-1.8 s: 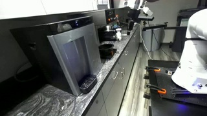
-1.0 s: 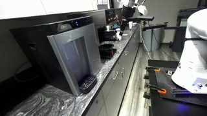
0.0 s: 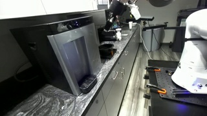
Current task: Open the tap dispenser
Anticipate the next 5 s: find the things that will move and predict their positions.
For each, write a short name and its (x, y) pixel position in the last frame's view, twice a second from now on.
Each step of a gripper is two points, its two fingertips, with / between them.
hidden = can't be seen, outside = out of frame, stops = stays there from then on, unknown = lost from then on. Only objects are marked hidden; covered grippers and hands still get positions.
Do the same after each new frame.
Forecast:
gripper: (105, 31)/(103, 34) (98, 33)/(98, 33) (98, 33)/(98, 34) (94, 31)/(94, 31) (89, 27)/(89, 27) (84, 22)/(84, 23) (80, 23)/(80, 23) (78, 23)/(78, 23) (76, 24)/(76, 24) stops

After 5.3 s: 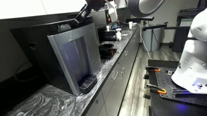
gripper: (75, 24)/(75, 24) (75, 24)/(75, 24) (74, 24)/(74, 24) (74, 24)/(74, 24) (74, 24)/(74, 24) (75, 24)/(75, 24) (76, 23)/(76, 23) (73, 22)/(73, 22) (66, 20)/(66, 20) (69, 17)/(69, 17) (71, 19)/(70, 19)

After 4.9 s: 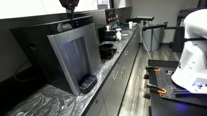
gripper: (70, 19)/(70, 19) (76, 22)/(76, 22) (81, 22)/(81, 22) (80, 22)/(80, 22) (77, 23)/(77, 23) (75, 25)/(75, 25) (75, 25)/(75, 25) (74, 25)/(74, 25) (74, 25)/(74, 25) (75, 28)/(75, 28) (85, 28)/(84, 28)

